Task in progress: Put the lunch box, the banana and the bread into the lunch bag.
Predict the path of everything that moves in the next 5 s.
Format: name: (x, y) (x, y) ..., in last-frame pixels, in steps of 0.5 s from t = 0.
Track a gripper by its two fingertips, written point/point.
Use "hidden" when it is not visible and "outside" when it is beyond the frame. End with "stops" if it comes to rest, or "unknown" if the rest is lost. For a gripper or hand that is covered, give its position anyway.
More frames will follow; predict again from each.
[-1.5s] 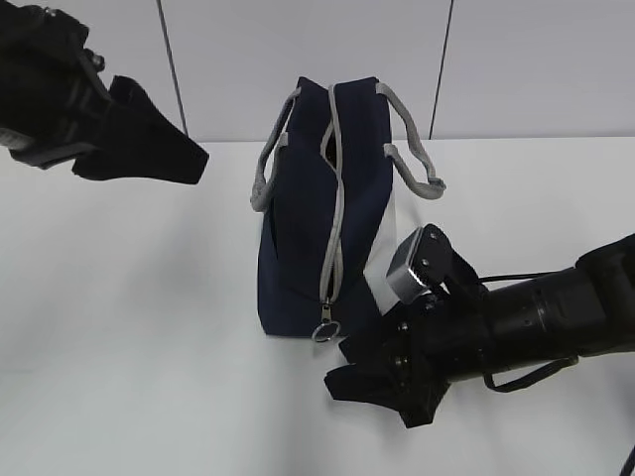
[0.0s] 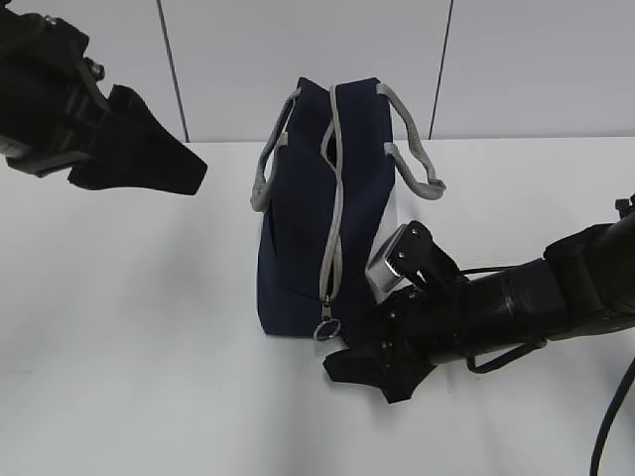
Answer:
robot's left gripper: (173, 169)/(199, 179) (173, 170)/(199, 180) (173, 170)/(199, 180) (173, 170)/(198, 180) (169, 171)/(194, 182) (167, 172)/(192, 183) (166, 173)/(192, 185) stops
robot's right gripper: (326, 373)/(339, 344) (322, 389)/(332, 359) (316, 366)/(329, 339) (316, 361)/(330, 334) (317, 359)/(331, 332) (313, 356)/(326, 329) (308, 348)/(321, 321) (306, 351)/(322, 318) (306, 341)/(322, 309) (316, 323)/(324, 308) (326, 318)/(326, 317)

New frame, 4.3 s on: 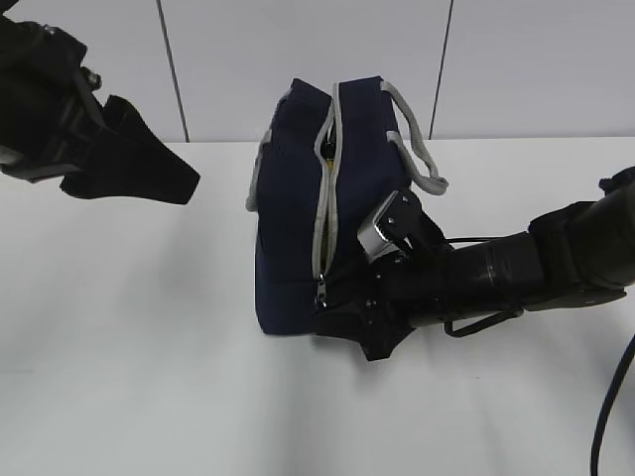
navy lunch bag: (329, 206) (329, 207) (329, 209) (329, 211) (331, 211) (328, 203) (327, 192) (326, 187) (325, 196) (325, 207) (326, 209)
robot's left gripper: (166, 177)/(191, 189) (166, 177)/(191, 189) (165, 177)/(190, 189) (164, 182)/(189, 194) (163, 189)/(187, 201) (163, 189)/(187, 202) (164, 186)/(188, 198) stops
robot's right gripper: (312, 326)/(322, 305) (323, 319)/(326, 314) (331, 318)/(331, 318) (353, 346)/(353, 346) (361, 375)/(361, 375) (351, 290)/(351, 290) (344, 217)/(344, 217) (340, 172)/(340, 172) (334, 183)/(334, 183) (330, 223)/(330, 223) (338, 258)/(338, 258)

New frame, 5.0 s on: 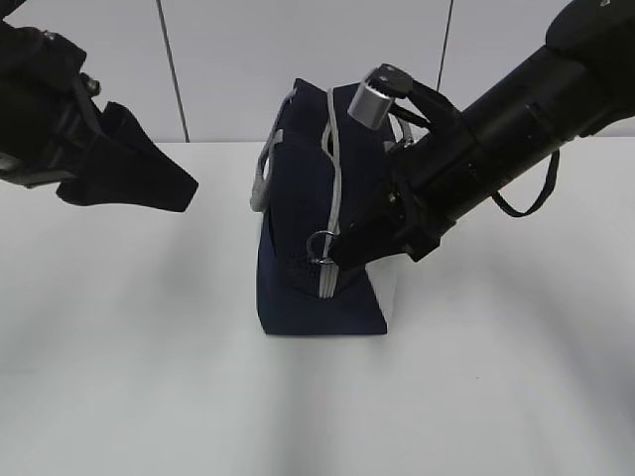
navy lunch bag: (326, 209) (326, 209) (326, 209) (324, 200) stops
robot's left gripper: (164, 184)/(189, 196) (164, 186)/(188, 198) (163, 197)/(186, 210) (163, 198)/(186, 212) (212, 240)/(234, 263) (262, 252)/(289, 274) (274, 247)/(300, 269) (279, 231)/(302, 250) (299, 235)/(305, 240) stops
robot's right gripper: (338, 256)/(338, 256) (344, 269)/(344, 269) (338, 248)/(338, 248) (331, 187)/(331, 187) (332, 175)/(332, 175) (333, 175)/(333, 175) (333, 175)/(333, 175) (333, 176)/(333, 176) (333, 177)/(333, 177) (333, 162)/(333, 162) (325, 111)/(325, 111)

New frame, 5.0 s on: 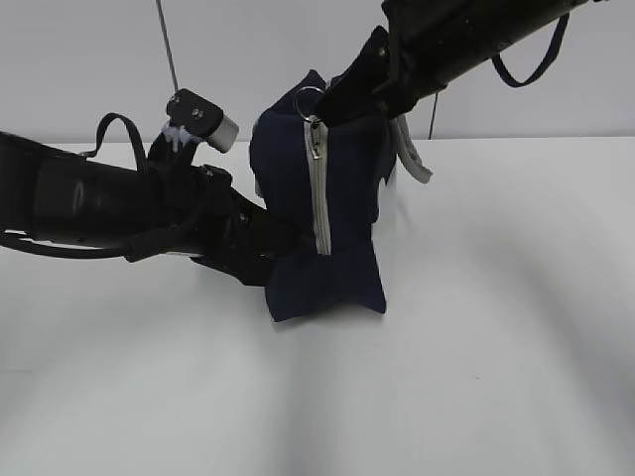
navy lunch bag: (324, 195) (325, 199) (328, 202) (331, 207) (333, 212) (333, 216) (334, 221) (335, 224) stops
robot's left gripper: (302, 237)/(303, 237) (302, 236)/(303, 237) (306, 242)/(307, 243) (311, 257)/(311, 258) (309, 261)/(313, 263) (276, 240)/(303, 218) (277, 196)/(297, 170) (306, 208)/(313, 201) (308, 204)/(309, 204) (309, 212)/(309, 212) (312, 224)/(312, 224)
robot's right gripper: (325, 111)/(325, 111) (329, 87)/(329, 87) (333, 78)/(333, 78) (336, 72)/(336, 72) (334, 78)/(334, 78) (333, 108)/(333, 108) (333, 113)/(333, 113) (333, 112)/(333, 112) (332, 116)/(332, 116) (328, 103)/(328, 103) (320, 88)/(320, 88)

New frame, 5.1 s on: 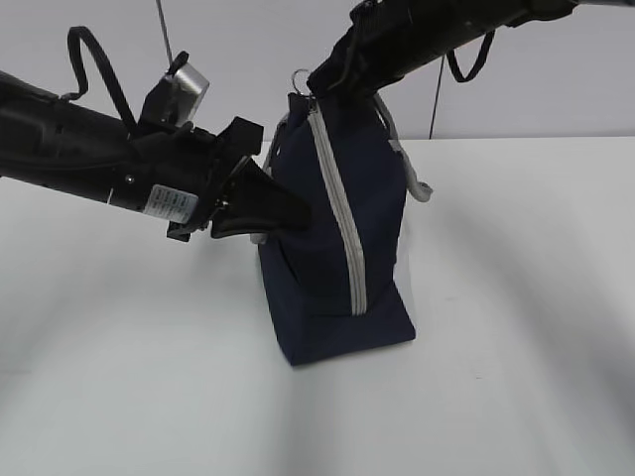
navy lunch bag: (335, 227) (340, 235) (338, 241) (338, 244) (339, 246) (340, 248) (341, 248) (341, 250) (339, 253) (342, 253) (347, 246)
robot's left gripper: (313, 225)/(313, 224) (317, 239)/(318, 239) (308, 247)/(309, 247) (304, 247)/(308, 244) (249, 220)/(274, 189) (244, 141)/(271, 109) (292, 127)/(319, 98) (320, 134)/(323, 132) (324, 138)/(324, 137) (326, 137)/(327, 136) (327, 106)/(327, 106)
robot's right gripper: (322, 84)/(322, 84) (339, 60)/(339, 60) (339, 81)/(339, 81) (337, 93)/(337, 93) (348, 84)/(348, 84) (348, 82)/(348, 82) (345, 83)/(345, 83) (345, 85)/(345, 85) (338, 98)/(338, 98) (332, 115)/(332, 115) (339, 128)/(339, 128)

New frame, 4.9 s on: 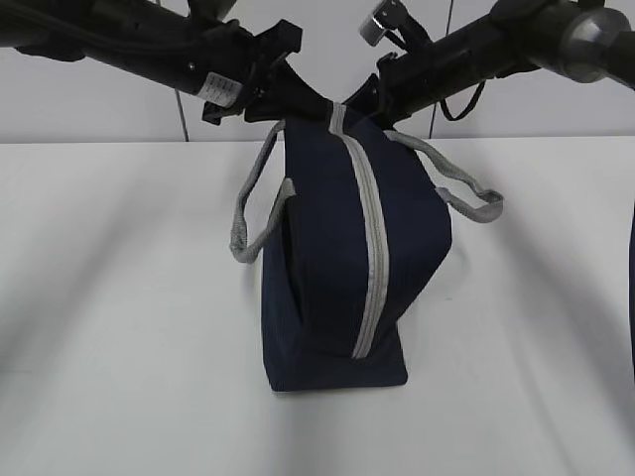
navy lunch bag: (348, 247) (344, 245) (335, 245) stops
robot's left gripper: (327, 109)/(328, 109) (324, 109)/(325, 108) (284, 113)/(315, 93) (201, 117)/(238, 106) (151, 149)/(190, 141) (52, 245)/(100, 244) outside outside stops
robot's right gripper: (338, 126)/(338, 126) (336, 125)/(337, 124) (325, 91)/(337, 82) (356, 82)/(379, 86) (415, 88)/(449, 96) (471, 182)/(511, 187) (611, 243)/outside outside outside stops

